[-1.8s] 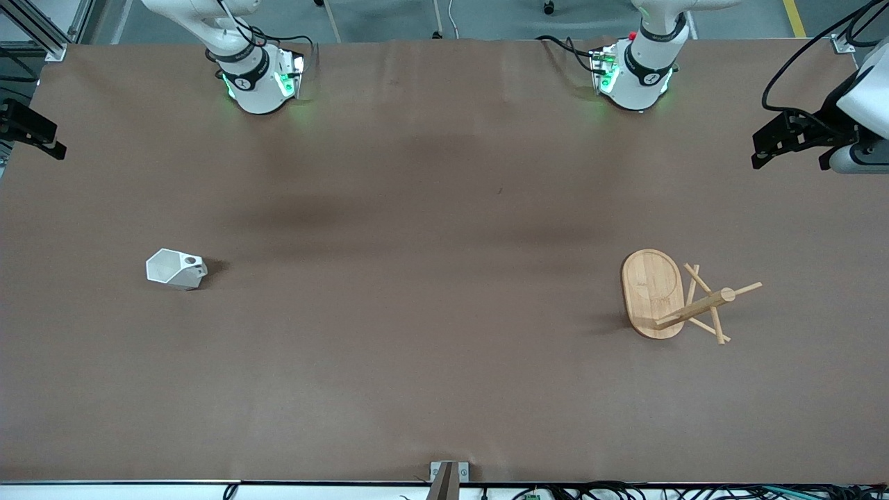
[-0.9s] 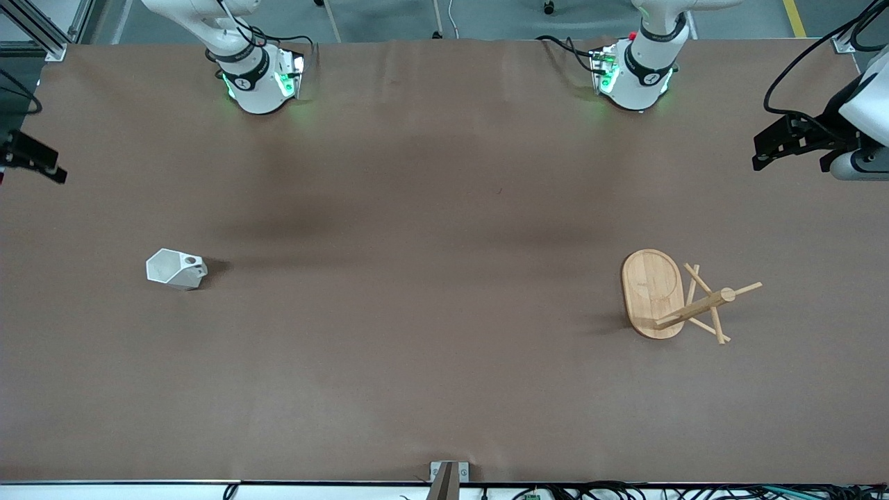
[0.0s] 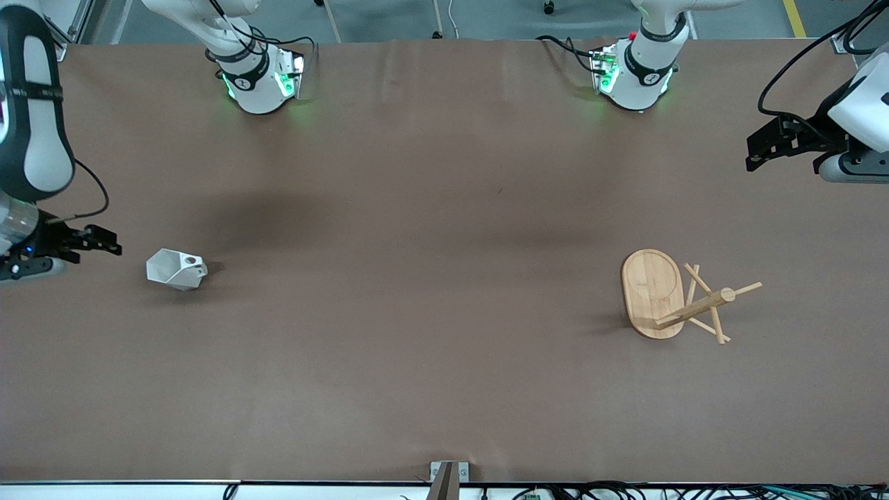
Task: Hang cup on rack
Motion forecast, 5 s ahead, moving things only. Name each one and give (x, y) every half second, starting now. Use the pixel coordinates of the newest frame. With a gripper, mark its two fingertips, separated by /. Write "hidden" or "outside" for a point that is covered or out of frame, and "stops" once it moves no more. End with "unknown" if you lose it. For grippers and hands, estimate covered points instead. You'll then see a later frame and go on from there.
white faceted cup: (175, 269) (175, 269) (175, 269) (179, 269) (201, 256) (263, 230) (316, 216) (357, 192) (385, 163) (409, 149) (427, 147)
robot's left gripper: (750, 167)/(812, 169) (750, 167)/(812, 169) (720, 174)/(780, 181) (643, 205)/(699, 225) (547, 174)/(593, 207) (530, 163)/(563, 206) (492, 132)/(516, 177) (467, 111)/(487, 155) (445, 106)/(463, 150) (439, 115)/(455, 159) (441, 118)/(457, 162)
robot's right gripper: (79, 258)/(117, 251) (105, 267)/(140, 260) (134, 276)/(163, 269) (155, 276)/(157, 275) (181, 264)/(183, 263) (250, 241)/(251, 241) (312, 228)/(312, 227) (357, 210)/(357, 209) (382, 176)/(382, 175) (406, 164)/(406, 163) (431, 162)/(431, 161)

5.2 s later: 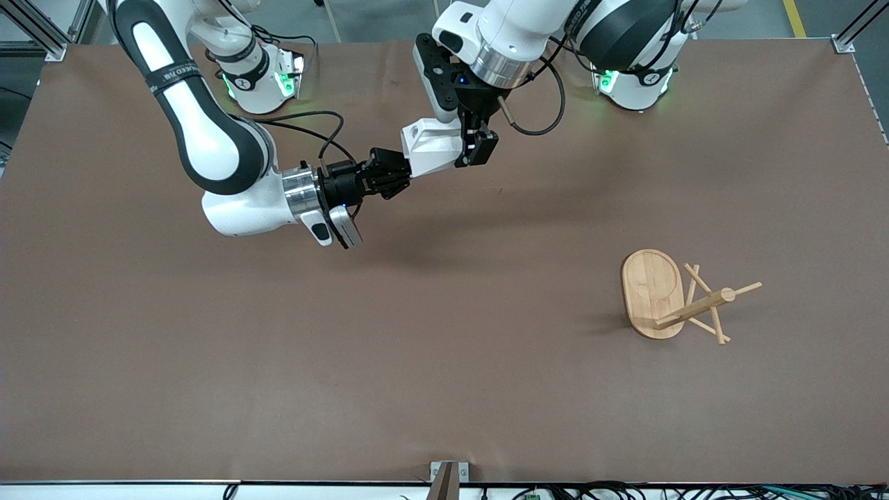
white faceted cup: (433, 146) (437, 148) (439, 152) (451, 174) (499, 199) (558, 223) (617, 247) (652, 258) (647, 256) (657, 260) (659, 260)
robot's left gripper: (442, 121)/(458, 164) (450, 135)/(462, 167) (450, 137)/(462, 170) (462, 154)/(477, 186) (480, 177)/(508, 203) (537, 215)/(572, 227) (602, 228)/(638, 232) (642, 234)/(676, 244) (637, 231)/(670, 243) (651, 235)/(682, 249) (652, 235)/(682, 251)
robot's right gripper: (434, 162)/(434, 161) (438, 165)/(438, 163) (440, 175)/(439, 159) (392, 217)/(389, 191) (302, 247)/(317, 218) (177, 244)/(211, 218) (56, 198)/(110, 184) outside/(54, 137) (17, 153)/(78, 150) (26, 170)/(86, 168) (38, 184)/(96, 182)

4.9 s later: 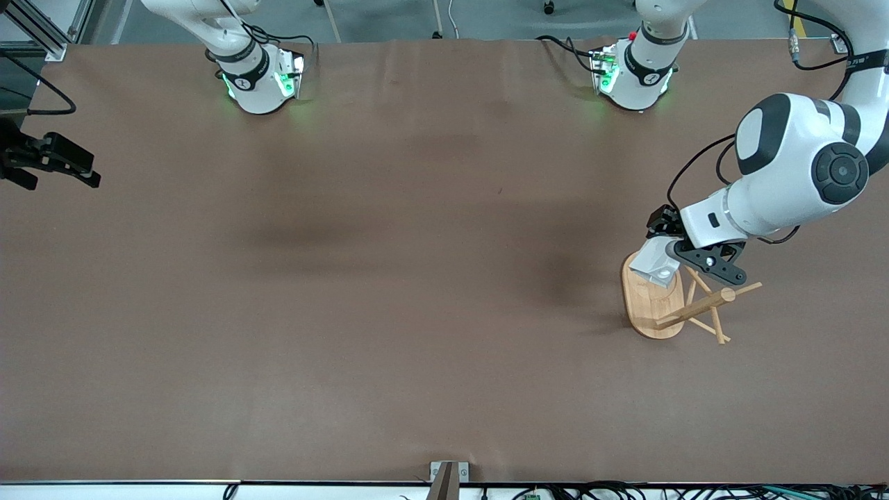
white faceted cup: (657, 260) (665, 262) (673, 267) (676, 272) (678, 279) (680, 285) (680, 295) stops
robot's left gripper: (651, 235)/(681, 250) (662, 236)/(691, 253) (668, 241)/(697, 258) (672, 247)/(700, 263) (674, 249)/(702, 265) (674, 248)/(712, 269) (697, 257)/(739, 279) (720, 253)/(768, 276) (716, 228)/(770, 248) (734, 201)/(797, 216) (750, 174)/(815, 182)

